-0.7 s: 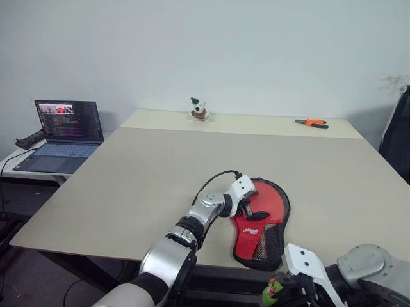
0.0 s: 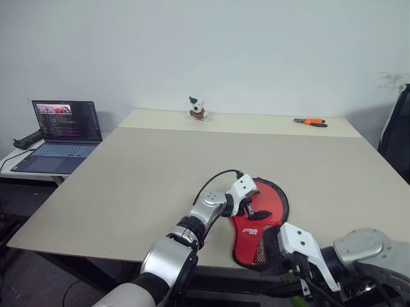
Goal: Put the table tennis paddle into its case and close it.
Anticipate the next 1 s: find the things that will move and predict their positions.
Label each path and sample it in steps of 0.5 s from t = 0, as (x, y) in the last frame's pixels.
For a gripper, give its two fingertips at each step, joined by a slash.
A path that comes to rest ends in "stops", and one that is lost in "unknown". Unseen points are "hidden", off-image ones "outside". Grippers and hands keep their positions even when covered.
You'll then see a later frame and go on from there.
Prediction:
red and black paddle case: (259, 223) (249, 221) (250, 221)
left gripper: (272, 213)/(260, 192) (225, 214)/(217, 191) (201, 186)/(185, 167)
right gripper: (265, 293)/(261, 274) (267, 210)/(269, 200) (279, 181)/(283, 174)

